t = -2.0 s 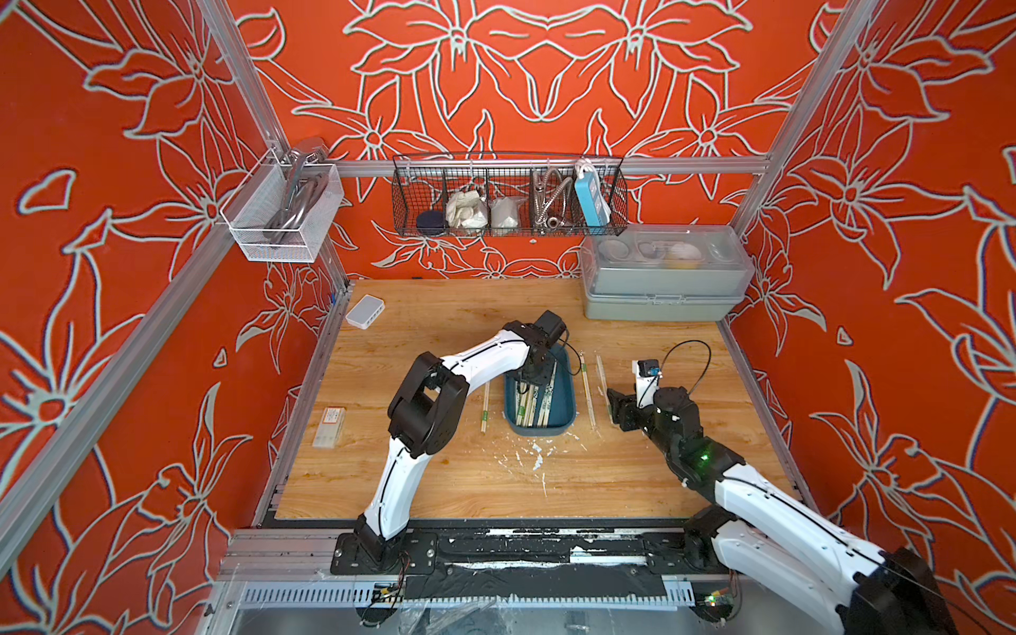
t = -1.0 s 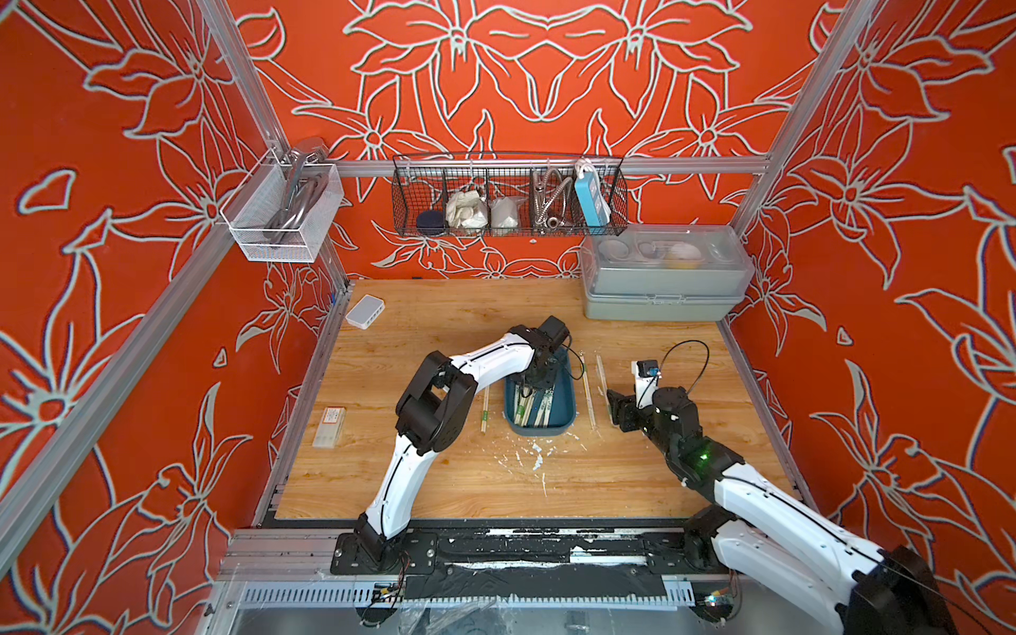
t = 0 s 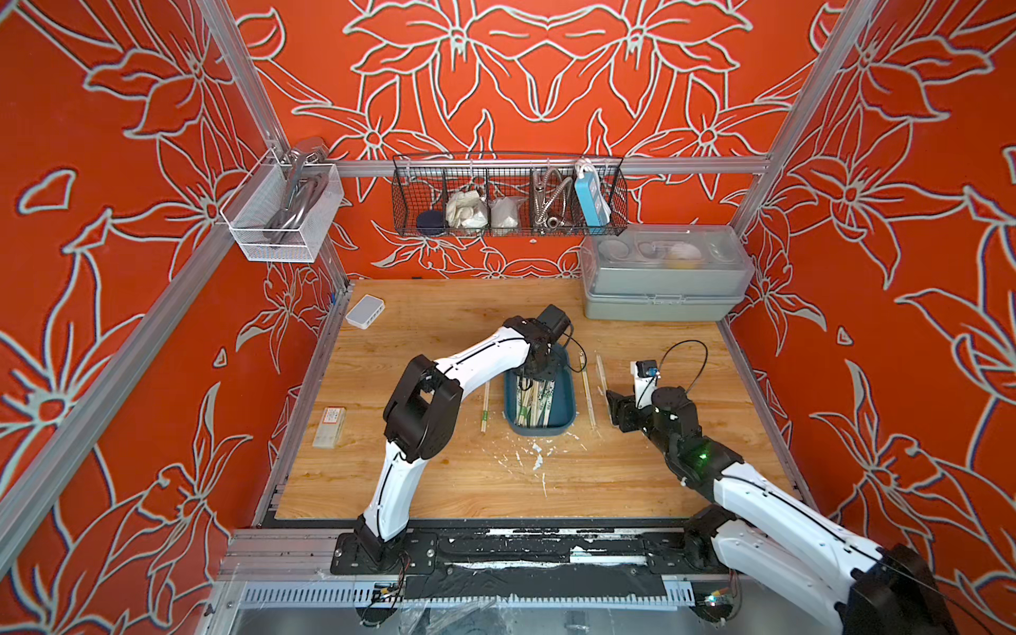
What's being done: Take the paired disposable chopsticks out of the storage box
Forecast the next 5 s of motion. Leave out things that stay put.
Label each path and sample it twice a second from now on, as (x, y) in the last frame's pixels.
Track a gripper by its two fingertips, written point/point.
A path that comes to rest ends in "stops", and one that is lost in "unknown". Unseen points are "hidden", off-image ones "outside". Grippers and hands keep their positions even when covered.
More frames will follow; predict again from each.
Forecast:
wrapped disposable chopstick pair: (532, 392) (535, 392) (535, 392) (535, 392) (472, 394) stops
robot's left gripper: (537, 372)/(541, 373) (534, 378)/(545, 381) (532, 380)/(542, 382) (536, 380)/(539, 380) (539, 371)/(541, 371) (533, 367)/(534, 368) (483, 363)/(485, 363) (472, 374)/(474, 374) (470, 377)/(477, 377) (463, 372)/(478, 371) (450, 403)/(472, 404)
robot's right gripper: (607, 392)/(633, 388) (607, 392)/(633, 388) (607, 392)/(633, 388) (607, 392)/(633, 388) (607, 392)/(633, 388) (607, 392)/(633, 387) (607, 392)/(633, 387) (607, 392)/(633, 387) (607, 392)/(633, 388) (605, 394)/(630, 388) (565, 368)/(582, 364)

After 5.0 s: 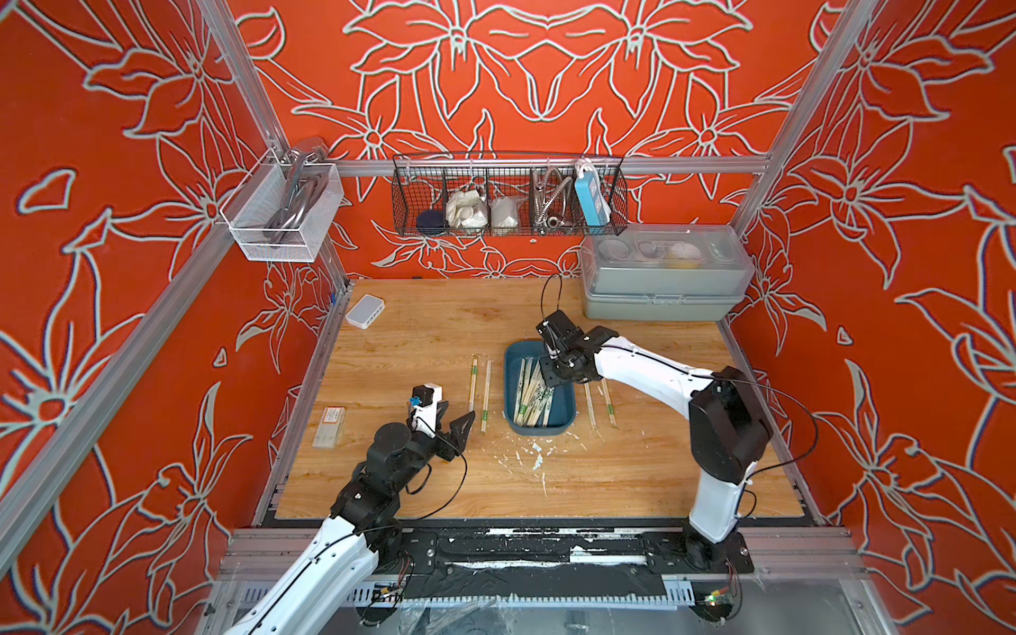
wrapped disposable chopstick pair: (549, 394) (549, 394) (549, 394) (549, 393) (550, 392) (556, 385) (568, 370) (624, 375) (622, 381) stops
robot's right gripper: (565, 368)/(582, 364) (547, 375)/(560, 372) (547, 386)/(560, 383) (546, 390)/(556, 388) (546, 387)/(550, 386) (546, 374)/(549, 374) (565, 351)/(568, 351) (620, 363)/(623, 363) (619, 370)/(621, 370) (620, 376)/(623, 376) (617, 378)/(627, 378)

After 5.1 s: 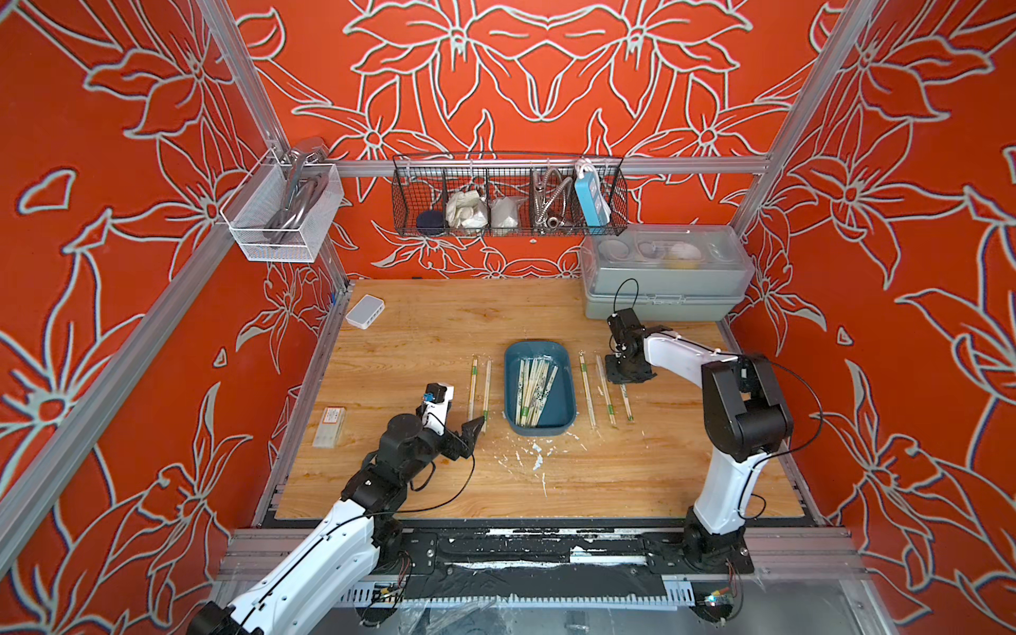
wrapped disposable chopstick pair: (529, 391) (529, 391) (529, 391) (529, 391) (529, 391) (529, 391) (528, 390) (522, 385) (499, 381) (462, 388) (460, 392)
robot's left gripper: (452, 405)/(483, 419) (491, 374)/(517, 382) (530, 374)/(548, 378) (529, 379)/(545, 383) (524, 381)/(539, 385) (528, 382)/(535, 384) (529, 381)/(533, 382) (529, 373)/(532, 374) (498, 361)/(501, 361) (458, 376)/(462, 376) (459, 385)/(464, 385)
robot's right gripper: (616, 378)/(628, 378) (611, 375)/(633, 374) (608, 399)/(630, 395) (611, 389)/(633, 385) (610, 390)/(633, 386) (610, 390)/(633, 386) (610, 390)/(633, 386) (610, 391)/(632, 387) (602, 391)/(631, 385) stops

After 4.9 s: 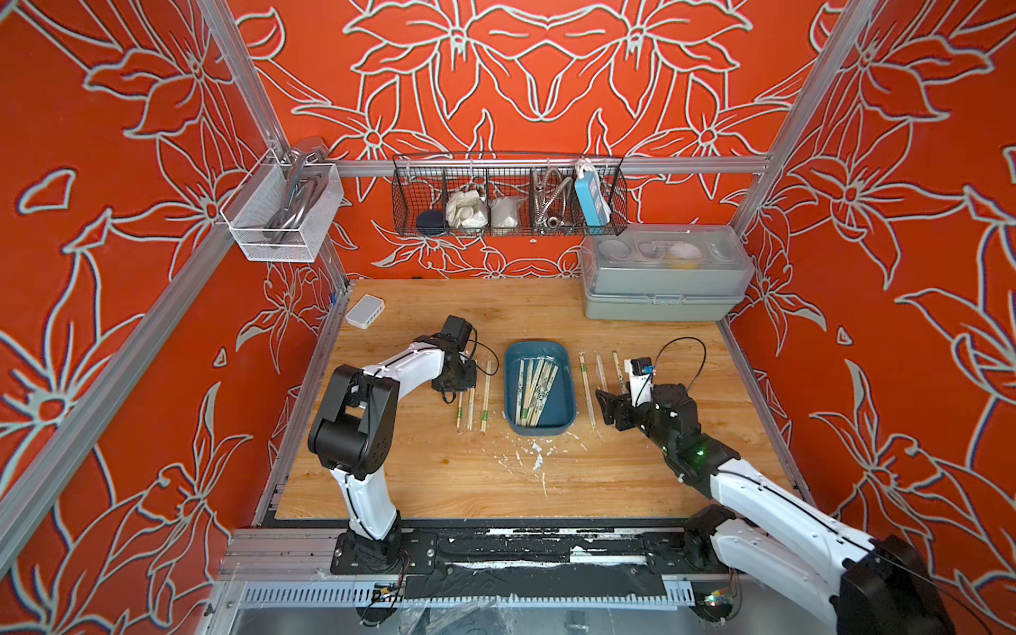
robot's left gripper: (460, 384)/(464, 384) (454, 386)/(461, 386) (452, 384)/(464, 384) (432, 394)/(453, 390) (438, 406)/(467, 412) (440, 403)/(475, 414) stops
robot's right gripper: (596, 392)/(626, 385) (596, 392)/(626, 385) (596, 392)/(626, 385) (594, 395)/(622, 387) (570, 373)/(596, 366) (547, 371)/(571, 364) (542, 371)/(563, 364) (540, 370)/(559, 365) (535, 369)/(550, 366) (542, 372)/(554, 369) (542, 380)/(556, 377)

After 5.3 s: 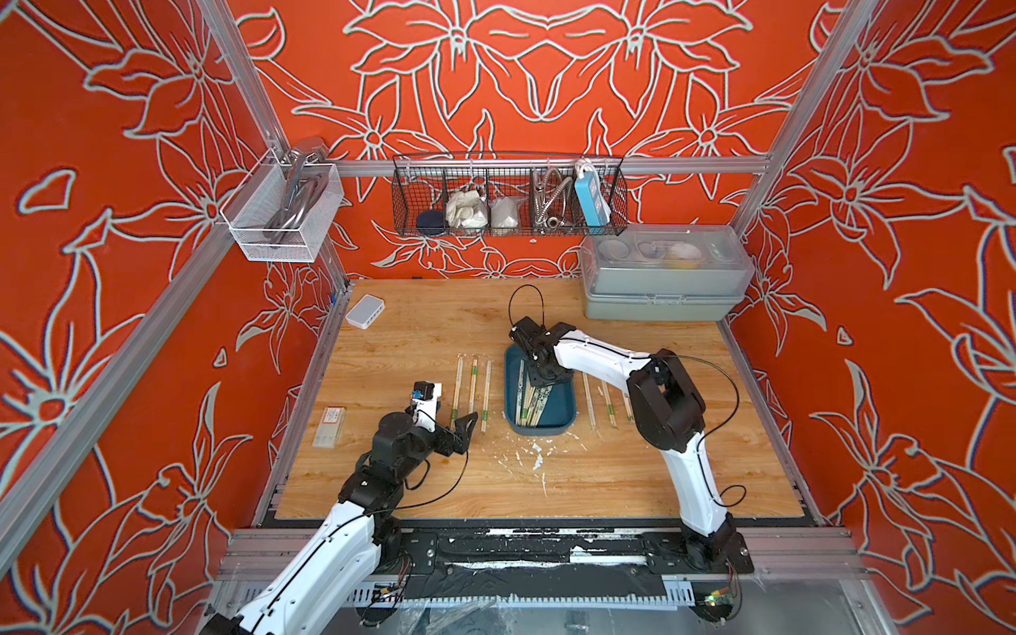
robot's right gripper: (543, 381)/(557, 378) (536, 378)/(549, 375) (536, 378)/(550, 376) (535, 377)/(545, 376) (534, 377)/(544, 376) (539, 373)/(548, 372) (543, 376)/(551, 375) (539, 373)/(546, 372) (539, 372)/(541, 372) (539, 368)/(541, 368) (541, 359)/(543, 359)

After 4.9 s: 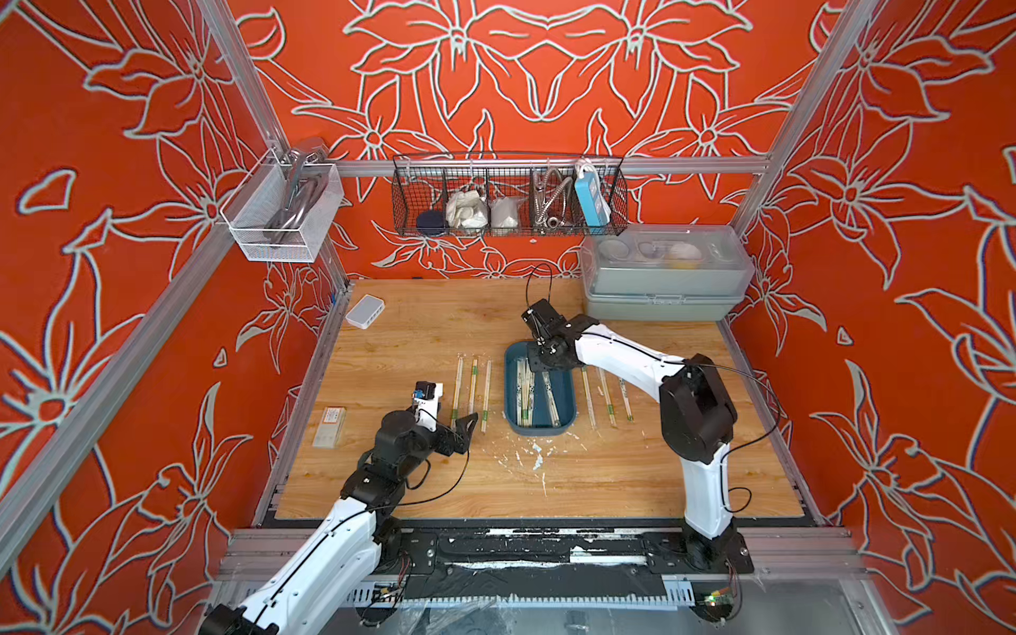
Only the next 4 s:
wrapped disposable chopstick pair: (548, 386) (576, 381) (620, 384) (640, 389) stops
robot's left gripper: (442, 406)/(477, 416) (441, 405)/(477, 416) (441, 404)/(476, 415) (441, 404)/(476, 415) (441, 404)/(477, 415) (441, 404)/(476, 415) (434, 392)/(471, 397) (481, 359)/(517, 365) (520, 360)/(551, 367)
robot's right gripper: (541, 362)/(543, 362) (560, 348)/(562, 348) (619, 359)/(621, 359) (639, 359)/(641, 359) (634, 368)/(636, 368) (632, 367)/(639, 367) (626, 349)/(650, 351) (610, 375)/(637, 374) (602, 384)/(629, 380)

